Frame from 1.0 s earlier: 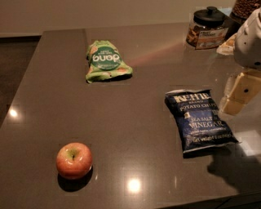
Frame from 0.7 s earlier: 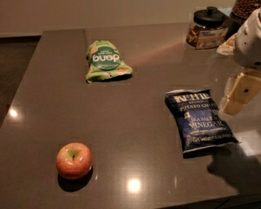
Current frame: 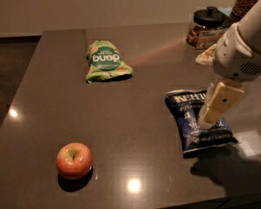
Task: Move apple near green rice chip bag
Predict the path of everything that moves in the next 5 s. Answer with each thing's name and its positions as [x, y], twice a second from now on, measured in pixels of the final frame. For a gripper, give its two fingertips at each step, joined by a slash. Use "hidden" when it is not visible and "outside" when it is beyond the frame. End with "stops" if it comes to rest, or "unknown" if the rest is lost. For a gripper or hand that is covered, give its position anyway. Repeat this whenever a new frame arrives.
red apple: [74, 161] [74, 161] [74, 161] [74, 161] [74, 161] [74, 161] [74, 161] [74, 161] [74, 161] [76, 155] [86, 141]
robot gripper: [197, 60]/[203, 126] [177, 71]/[182, 135] [153, 79]/[159, 145] [147, 80]/[155, 146] [132, 80]/[144, 149] [109, 95]/[124, 166] [93, 109]/[109, 181] [80, 122]/[95, 192] [73, 133]/[84, 192] [74, 138]/[79, 175] [84, 126]/[86, 158]

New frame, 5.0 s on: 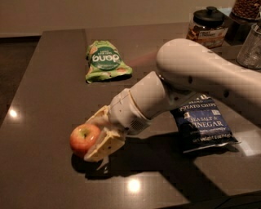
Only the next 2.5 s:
red apple: [86, 141] [108, 107] [116, 83] [113, 77] [111, 77] [110, 77]
robot gripper: [84, 126]/[86, 158] [107, 98]/[104, 122] [117, 76]/[109, 96] [113, 71]/[106, 87] [111, 71]/[103, 87] [110, 71]/[102, 87]

